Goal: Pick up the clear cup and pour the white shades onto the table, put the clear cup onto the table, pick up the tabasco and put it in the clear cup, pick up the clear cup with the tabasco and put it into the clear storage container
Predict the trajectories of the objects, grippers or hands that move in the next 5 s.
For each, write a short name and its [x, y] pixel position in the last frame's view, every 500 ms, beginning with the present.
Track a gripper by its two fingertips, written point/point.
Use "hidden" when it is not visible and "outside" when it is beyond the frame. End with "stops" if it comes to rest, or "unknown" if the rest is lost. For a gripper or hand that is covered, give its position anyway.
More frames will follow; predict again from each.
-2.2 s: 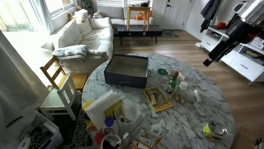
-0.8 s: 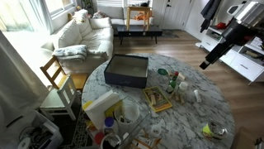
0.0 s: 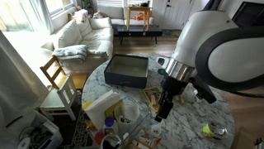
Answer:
clear plastic cup: [127, 116] [127, 116] [127, 116] [127, 116] [127, 116] [128, 116] [132, 115] [141, 102] [151, 89] [159, 78] [164, 75]
white sunglasses: [125, 120] [125, 120] [125, 120] [125, 120] [125, 120] [126, 120] [128, 119] [138, 107] [147, 95] [156, 85] [160, 82]
gripper: [160, 104]/[158, 120] [159, 103]/[157, 118] [151, 96]/[144, 108] [145, 99]/[136, 108] [138, 103]/[131, 110] [136, 105]/[134, 107] [136, 106]/[136, 107] [139, 96]/[139, 96] [150, 79]/[150, 79] [167, 69]/[168, 69] [169, 73]/[169, 73]

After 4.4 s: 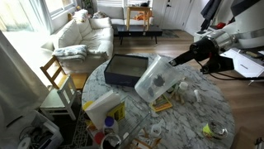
clear plastic cup: [158, 79] [163, 75] [167, 72] [172, 68] [177, 66] [180, 65] [180, 67] [184, 52] [187, 42] [185, 45] [174, 53]
white sunglasses: [155, 85] [159, 82] [163, 79] [167, 76] [170, 74] [171, 72] [170, 71] [175, 57] [183, 53] [193, 102] [197, 133]
gripper: [165, 69]/[165, 69] [169, 73]/[169, 73] [171, 69]/[171, 69] [175, 66]/[176, 66] [176, 65]/[177, 65] [184, 61]/[185, 61] [184, 61]/[185, 61] [190, 50]/[190, 50] [192, 43]/[193, 43] [190, 45]/[191, 45] [183, 51]/[183, 51]

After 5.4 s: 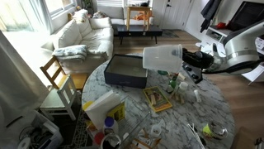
clear plastic cup: [164, 58] [154, 72] [163, 90] [179, 104] [184, 113] [181, 114] [177, 115] stops
gripper: [172, 53]/[173, 53] [163, 61]/[163, 61] [167, 75]/[167, 75] [178, 89]/[179, 90] [180, 99]/[180, 99] [172, 99]/[172, 100] [173, 101]/[175, 104] [173, 80]/[178, 89] [173, 76]/[179, 86] [182, 58]/[183, 69] [191, 64]/[190, 74]

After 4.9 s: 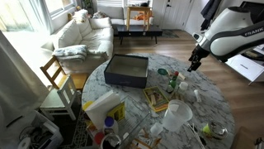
green tabasco bottle: [172, 84] [172, 84] [172, 84] [172, 84] [172, 84] [172, 84] [172, 84] [171, 85] [174, 82] [176, 80] [179, 79]
gripper: [190, 61]/[189, 71] [191, 68]/[190, 75] [186, 70]/[183, 76] [183, 72]/[179, 77] [179, 73]/[176, 77] [177, 74]/[175, 78] [175, 75]/[173, 78] [174, 77]/[173, 78] [172, 74]/[171, 76] [172, 66]/[172, 68] [180, 67]/[182, 69]

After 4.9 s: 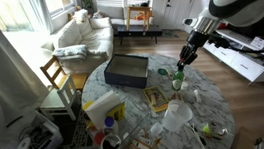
clear plastic cup: [177, 115] [177, 115] [177, 115] [174, 113] [177, 113] [181, 111] [182, 117] [182, 117] [180, 115] stops
green tabasco bottle: [178, 77] [181, 87] [183, 96] [176, 97] [180, 106] [182, 108] [179, 111] [178, 114] [176, 113] [174, 112] [174, 112]
gripper: [179, 67]/[180, 69] [186, 71]/[189, 73] [184, 84]/[187, 86] [177, 86]/[180, 89] [181, 95]/[183, 99] [183, 96]/[186, 100] [181, 99]/[184, 103] [181, 100]/[185, 106] [178, 89]/[185, 101] [181, 88]/[187, 99] [187, 93]/[191, 103]

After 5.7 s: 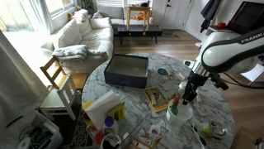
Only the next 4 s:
clear plastic cup: [179, 114] [180, 113] [181, 113] [175, 106] [165, 96] [152, 94] [141, 97] [139, 103] [136, 109]
green tabasco bottle: [173, 111] [173, 110] [174, 110] [168, 103] [159, 92] [147, 89] [136, 92] [133, 99] [131, 106]
gripper: [184, 99]/[185, 104] [181, 100]/[181, 103] [180, 102]/[180, 102] [181, 92]/[181, 93] [169, 79]/[169, 80] [153, 82]/[153, 82] [143, 84]/[143, 85] [139, 90]/[139, 90] [137, 97]/[137, 97]

